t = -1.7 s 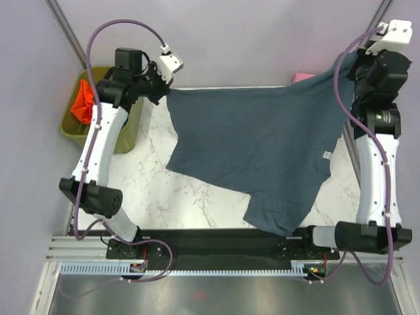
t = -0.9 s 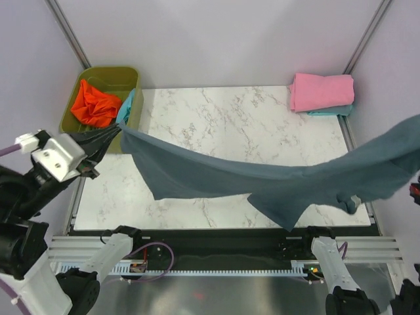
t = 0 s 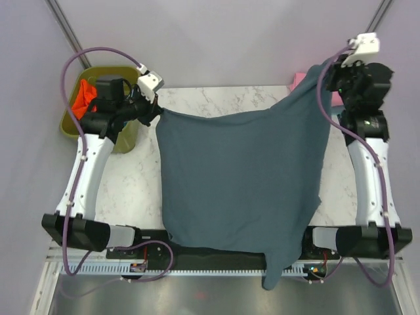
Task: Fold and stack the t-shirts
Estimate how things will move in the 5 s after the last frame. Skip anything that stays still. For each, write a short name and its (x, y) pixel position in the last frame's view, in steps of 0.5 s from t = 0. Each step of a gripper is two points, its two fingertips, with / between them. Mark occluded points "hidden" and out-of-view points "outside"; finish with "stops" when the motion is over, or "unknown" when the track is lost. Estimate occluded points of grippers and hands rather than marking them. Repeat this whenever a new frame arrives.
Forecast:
dark blue-grey t-shirt: (246, 178) (236, 160) (233, 154) (227, 150) (225, 148) (226, 152) (226, 161) (227, 164) stops
robot's left gripper: (162, 109)/(162, 109) (168, 104)/(168, 104) (168, 96)/(168, 96) (157, 95)/(157, 95) (157, 96)/(157, 96) (155, 100)/(155, 100) (155, 117)/(155, 117) (155, 132)/(155, 132) (156, 141)/(156, 141) (142, 126)/(160, 134) (153, 129)/(170, 134)
robot's right gripper: (329, 64)/(329, 64) (278, 67)/(278, 67) (275, 74)/(275, 74) (278, 72)/(278, 72) (279, 80)/(279, 80) (288, 78)/(288, 78) (292, 102)/(292, 102) (291, 119)/(291, 119) (286, 133)/(286, 133) (283, 122)/(293, 120) (278, 125)/(287, 123)

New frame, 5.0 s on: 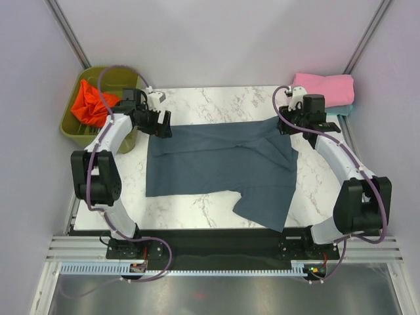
robot's left gripper: (155, 131)/(171, 135) (163, 146)/(177, 148) (162, 149)/(177, 151) (161, 149)/(177, 151) (162, 149)/(177, 151) (161, 144)/(176, 145) (161, 142)/(176, 143) (160, 137)/(175, 138) (161, 131)/(176, 133) (183, 120)/(190, 121) (183, 109)/(186, 103)
robot's right gripper: (277, 126)/(285, 124) (265, 136)/(273, 135) (261, 136)/(268, 134) (258, 141)/(263, 140) (259, 141)/(259, 141) (245, 159)/(248, 157) (264, 134)/(267, 134) (276, 129)/(279, 129) (276, 123)/(279, 123) (275, 120)/(289, 111) (269, 155)/(280, 142)

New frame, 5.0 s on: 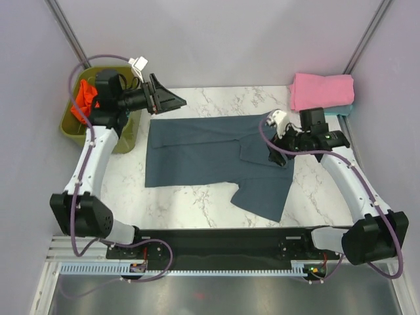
dark blue-grey t-shirt: (226, 157) (226, 157) (226, 157) (226, 157) (226, 157) (226, 157) (226, 157) (226, 155) (223, 149) (222, 141) (225, 137)
robot's left gripper: (180, 106)/(186, 103) (150, 167)/(166, 174) (144, 168)/(161, 175) (140, 166)/(157, 173) (136, 171)/(154, 178) (135, 186)/(148, 190) (141, 181)/(151, 184) (148, 182)/(148, 182) (145, 171)/(145, 171) (147, 151)/(147, 151) (148, 137)/(148, 137)
robot's right gripper: (268, 159)/(278, 146) (284, 215)/(282, 198) (285, 223)/(279, 208) (282, 223)/(275, 211) (277, 219)/(275, 215) (271, 212)/(271, 212) (270, 209)/(270, 209) (268, 205)/(268, 205) (270, 153)/(270, 153) (280, 119)/(280, 119) (276, 100)/(276, 100)

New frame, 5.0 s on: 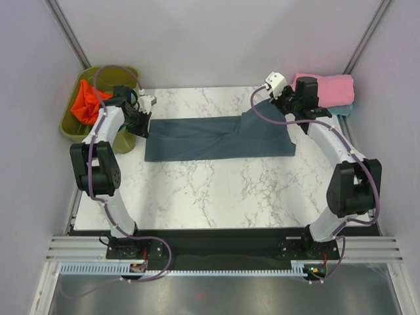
dark blue-grey t-shirt: (226, 136) (222, 137) (222, 137) (222, 137) (223, 135) (222, 139) (222, 139) (219, 139) (215, 142) (217, 148) (221, 151)
robot's left gripper: (147, 137)/(147, 137) (144, 139)/(155, 141) (153, 130)/(163, 132) (160, 143)/(169, 144) (166, 153)/(175, 155) (178, 168)/(187, 173) (170, 144)/(179, 149) (171, 151)/(180, 156) (177, 164)/(184, 170) (193, 183)/(198, 191) (209, 190)/(212, 200)
robot's right gripper: (275, 100)/(275, 100) (273, 102)/(281, 95) (273, 106)/(285, 103) (266, 130)/(275, 130) (264, 120)/(272, 121) (258, 106)/(267, 107) (274, 109)/(284, 112) (268, 127)/(277, 131) (255, 113)/(264, 116) (245, 111)/(253, 114) (239, 108)/(248, 110)

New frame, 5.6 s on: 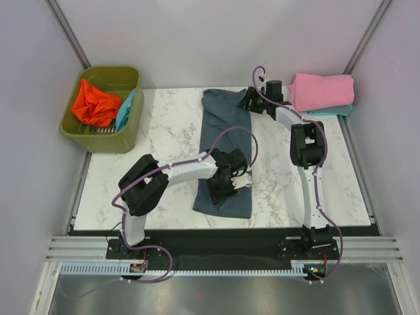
dark blue-grey t-shirt: (225, 154) (224, 154) (224, 154) (224, 154) (224, 154) (225, 145) (226, 135) (226, 127) stops
robot's left gripper: (213, 192)/(216, 203) (212, 144)/(224, 157) (186, 197)/(198, 195) (190, 202)/(200, 197) (194, 202)/(199, 200) (199, 197)/(199, 197) (205, 156)/(205, 156) (204, 131)/(204, 131) (196, 124)/(207, 121) (192, 155)/(203, 150) (194, 162)/(204, 156)
robot's right gripper: (238, 106)/(247, 108) (263, 97)/(273, 101) (255, 183)/(264, 192) (244, 204)/(253, 211) (243, 207)/(248, 211) (245, 203)/(245, 203) (251, 158)/(251, 158) (246, 131)/(246, 131) (251, 120)/(256, 123) (254, 153)/(260, 159) (246, 157)/(253, 163)

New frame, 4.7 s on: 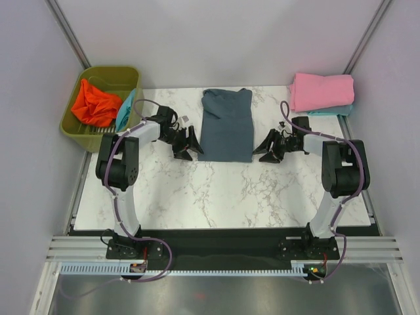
robot's left gripper: (193, 159)/(203, 153) (198, 161)/(207, 154) (203, 158)/(210, 152) (202, 163)/(209, 157) (202, 164)/(210, 158) (202, 163)/(210, 157) (202, 164)/(210, 157) (201, 158)/(209, 152) (198, 137)/(198, 137) (197, 140)/(197, 140) (197, 163)/(197, 163)
robot's right gripper: (253, 153)/(259, 160) (244, 158)/(250, 164) (243, 155)/(249, 161) (246, 158)/(247, 159) (247, 158)/(247, 158) (248, 159)/(248, 159) stops

